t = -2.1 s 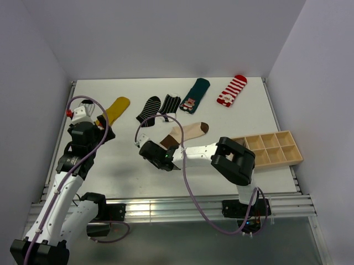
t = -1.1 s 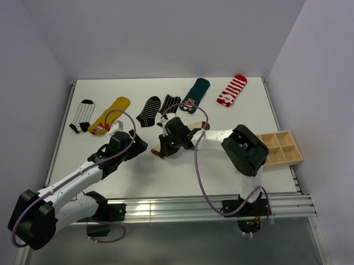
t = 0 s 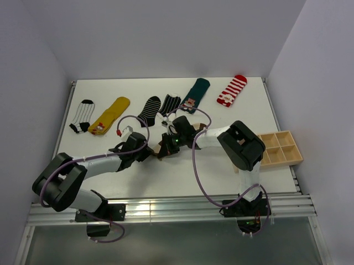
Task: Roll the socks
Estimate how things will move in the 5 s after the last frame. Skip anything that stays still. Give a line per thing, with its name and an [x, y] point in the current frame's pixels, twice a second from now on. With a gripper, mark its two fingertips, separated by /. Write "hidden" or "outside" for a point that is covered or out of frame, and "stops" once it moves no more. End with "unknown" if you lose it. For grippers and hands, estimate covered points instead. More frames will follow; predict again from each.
robot's left gripper: [150, 152]/[153, 150] [152, 150]/[152, 150] [154, 151]/[154, 151] [154, 150]/[156, 149] [146, 151]/[154, 144] [150, 154]/[154, 150] [155, 149]/[157, 147] [156, 148]/[157, 148] [155, 149]/[156, 149] [155, 149]/[156, 149] [150, 153]/[157, 148]
robot's right gripper: [158, 157]/[158, 157] [157, 158]/[160, 156] [158, 159]/[160, 157] [160, 157]/[160, 157] [161, 154]/[161, 154] [161, 156]/[161, 156] [161, 156]/[162, 156] [163, 152]/[167, 151] [162, 155]/[165, 153] [163, 155]/[164, 155] [166, 151]/[166, 151]

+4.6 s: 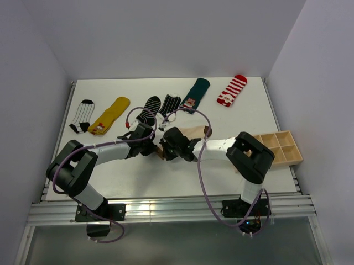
robot's left gripper: [155, 149]/[156, 149] [149, 154]/[157, 148] [151, 152]/[155, 149] [155, 148]/[158, 146] [158, 146]/[158, 146] [155, 148]/[156, 148] [155, 149]/[156, 149] [155, 147]/[155, 147] [155, 147]/[155, 146] [146, 152]/[153, 147] [149, 153]/[155, 148]

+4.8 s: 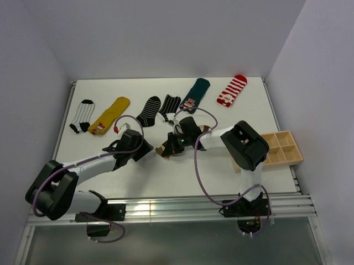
beige and brown socks: [183, 139] [185, 139] [187, 140] [189, 139] [189, 139] [189, 139] [189, 139] [188, 140] [181, 139] [176, 141] [177, 141]
robot's left gripper: [145, 153]/[152, 147] [153, 155]/[157, 152] [159, 152]/[161, 151] [161, 151]/[163, 150] [162, 151]/[163, 150] [162, 151]/[163, 150] [161, 150]/[162, 149] [162, 150]/[163, 150] [149, 151]/[151, 150] [142, 149]/[148, 144] [148, 157]/[153, 153]
robot's right gripper: [163, 155]/[163, 155] [164, 158]/[164, 158] [165, 157]/[167, 157] [166, 157]/[171, 155] [169, 156]/[173, 154] [168, 155]/[171, 153] [165, 155]/[167, 153] [167, 160]/[170, 158] [160, 157]/[160, 157] [158, 159]/[158, 159] [159, 160]/[159, 160]

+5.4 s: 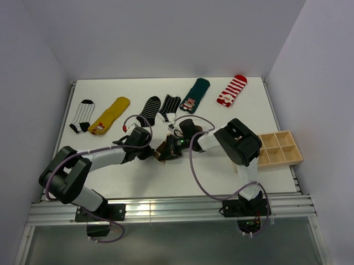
beige and brown socks: [178, 141] [180, 141] [183, 142] [183, 142] [183, 142] [182, 142] [183, 144] [183, 146] [184, 146] [188, 144] [188, 145]
robot's left gripper: [153, 153]/[154, 152] [155, 151]/[155, 151] [156, 152]/[157, 151] [157, 152]/[158, 151] [157, 152]/[158, 152] [155, 152]/[156, 152] [148, 154]/[156, 149] [152, 155]/[158, 151] [157, 155]/[161, 152] [163, 151]/[164, 150] [161, 150]/[162, 150]
robot's right gripper: [159, 160]/[160, 160] [158, 160]/[163, 157] [161, 163]/[165, 160] [160, 159]/[167, 155] [160, 161]/[164, 157] [162, 160]/[162, 160] [166, 159]/[166, 159] [167, 162]/[167, 162] [167, 162]/[167, 162] [168, 158]/[172, 158] [167, 159]/[173, 155]

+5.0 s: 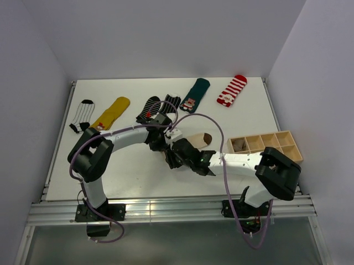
beige and brown socks: [188, 145] [187, 146] [187, 148] [186, 149] [185, 149] [185, 150] [186, 149] [188, 149] [188, 150] stops
robot's left gripper: [161, 150]/[162, 150] [160, 152]/[162, 151] [160, 151]/[161, 151] [152, 152]/[153, 152] [144, 155]/[152, 148] [156, 155]/[163, 150] [159, 157]/[164, 154] [166, 153]/[168, 152] [164, 150]/[167, 150] [162, 152]/[164, 151] [161, 152]/[163, 152]
robot's right gripper: [167, 159]/[173, 156] [164, 162]/[170, 158] [164, 162]/[167, 160] [159, 161]/[159, 161] [163, 161]/[163, 161] [171, 163]/[171, 163] [172, 162]/[172, 162] [173, 159]/[175, 160] [176, 155]/[181, 153] [163, 163]/[170, 159] [168, 162]/[168, 161]

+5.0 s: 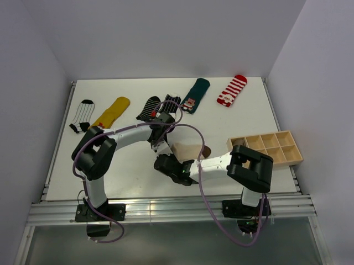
beige and brown socks: [187, 152] [171, 144] [173, 145] [176, 146] [179, 146] [181, 146] stops
robot's left gripper: [161, 152]/[163, 152] [149, 155]/[151, 154] [144, 155]/[153, 149] [147, 156]/[155, 150] [156, 155]/[162, 151] [161, 151]/[164, 149] [161, 149]/[164, 148] [159, 150]/[162, 150] [159, 150]/[162, 150] [145, 156]/[155, 150] [147, 154]/[156, 147]
robot's right gripper: [167, 162]/[168, 161] [163, 157]/[163, 157] [165, 160]/[165, 160] [168, 161]/[168, 161] [169, 160]/[169, 160] [171, 156]/[175, 156] [165, 159]/[171, 155] [162, 159]/[169, 154] [164, 157]/[164, 157] [165, 155]/[165, 155] [170, 156]/[170, 156]

